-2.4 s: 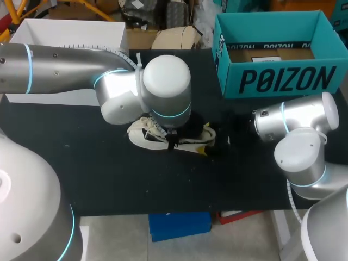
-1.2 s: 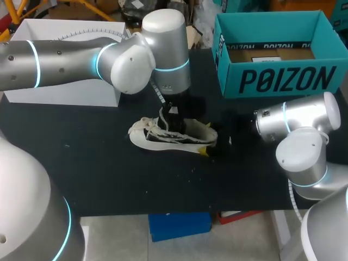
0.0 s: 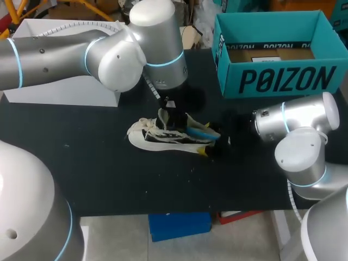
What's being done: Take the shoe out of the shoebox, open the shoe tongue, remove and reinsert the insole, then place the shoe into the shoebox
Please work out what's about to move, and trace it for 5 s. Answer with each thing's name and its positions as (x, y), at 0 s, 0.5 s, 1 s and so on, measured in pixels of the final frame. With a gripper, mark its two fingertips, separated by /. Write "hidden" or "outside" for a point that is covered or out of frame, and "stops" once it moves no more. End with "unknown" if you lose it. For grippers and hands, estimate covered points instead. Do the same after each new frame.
blue and white insole: (181, 132) (183, 136) (183, 136) (184, 136) (189, 135) (197, 125) (206, 118) (203, 109) (199, 100) (199, 89) (202, 84)
robot's left gripper: (184, 132)/(184, 132) (195, 134)/(191, 140) (200, 133)/(197, 139) (207, 136)/(207, 137) (208, 142)/(206, 143) (214, 124)/(212, 126) (219, 116)/(218, 117) (219, 108)/(218, 110) (208, 91)/(207, 93) (208, 74)/(207, 75) (209, 70)/(209, 72)

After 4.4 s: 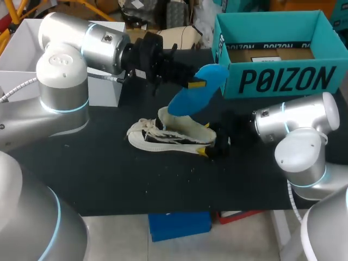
blue and white insole: (198, 91) (202, 84) (202, 85) (206, 74) (210, 67) (214, 63) (216, 60) stops
robot's left gripper: (207, 78)/(207, 80) (209, 70)/(209, 71) (207, 69)/(207, 71) (211, 48)/(211, 50) (213, 42)/(212, 43) (219, 38)/(218, 40) (217, 35)/(217, 36) stops
robot's right gripper: (197, 151)/(200, 133) (197, 151)/(200, 133) (197, 151)/(200, 133) (197, 151)/(200, 133) (197, 151)/(200, 133) (197, 151)/(200, 133) (197, 151)/(200, 133) (203, 154)/(205, 133) (213, 149)/(214, 128) (205, 144)/(208, 123) (199, 144)/(202, 123)

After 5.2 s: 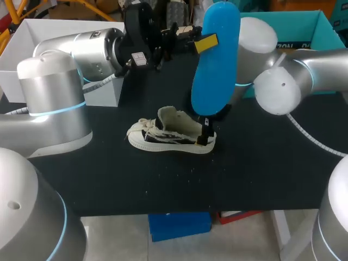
robot's right gripper: (197, 144)/(200, 123) (195, 146)/(196, 124) (192, 145)/(193, 124) (188, 144)/(189, 122) (193, 144)/(192, 121) (197, 147)/(197, 125) (198, 150)/(199, 128) (201, 154)/(202, 133) (208, 146)/(208, 125) (201, 136)/(200, 118) (191, 128)/(190, 118)

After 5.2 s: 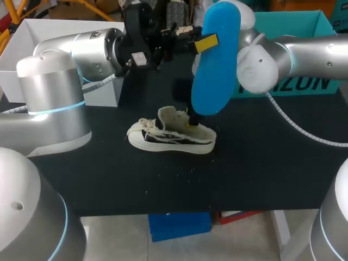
black and white canvas shoe: (172, 134) (172, 133) (172, 133) (174, 131) (178, 123) (185, 106) (185, 105) (183, 109) (181, 114) (181, 117) (181, 117)
robot's right gripper: (188, 127)/(188, 118) (182, 127)/(182, 118) (178, 126)/(178, 122) (178, 124)/(178, 124) (182, 115)/(182, 115) (194, 96)/(194, 96) (190, 98)/(191, 98) (183, 107)/(183, 107) (186, 115)/(187, 115) (178, 104)/(196, 106) (184, 93)/(207, 98)

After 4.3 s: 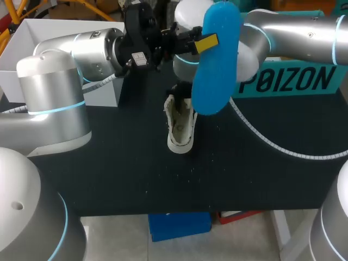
blue and white insole: (216, 60) (216, 60) (216, 60) (216, 60) (216, 60) (216, 60) (216, 60) (221, 74) (222, 89) (223, 103) (218, 119)
robot's left gripper: (217, 35)/(217, 36) (217, 35)/(217, 36) (217, 35)/(217, 36) (217, 35)/(217, 36) (217, 35)/(217, 36) (217, 35)/(217, 36) (217, 35)/(217, 36) (226, 61)/(226, 63) (230, 69)/(229, 71) (234, 89)/(234, 92) (214, 136)/(214, 138)
robot's right gripper: (181, 111)/(192, 112) (179, 94)/(204, 100) (189, 89)/(209, 99) (200, 83)/(212, 97) (199, 80)/(208, 98) (195, 77)/(200, 97) (196, 71)/(199, 91) stops

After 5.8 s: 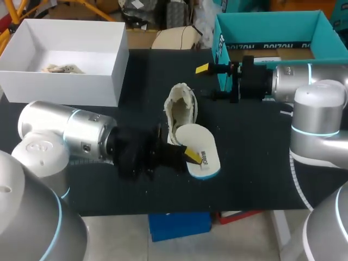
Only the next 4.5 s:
blue and white insole: (198, 150) (192, 152) (186, 154) (181, 151) (181, 127) (184, 108) (188, 102) stops
robot's left gripper: (200, 162)/(200, 164) (203, 196)/(203, 197) (193, 196)/(192, 197) (179, 175)/(179, 175) (179, 148)/(179, 148) (184, 126)/(184, 127) (188, 121)/(187, 122) stops
robot's right gripper: (196, 72)/(199, 92) (195, 72)/(198, 92) (195, 72)/(199, 92) (196, 72)/(199, 92) (196, 72)/(199, 92) (196, 72)/(199, 92) (196, 72)/(199, 92) (194, 75)/(197, 95) (196, 82)/(199, 100) (189, 86)/(192, 102)

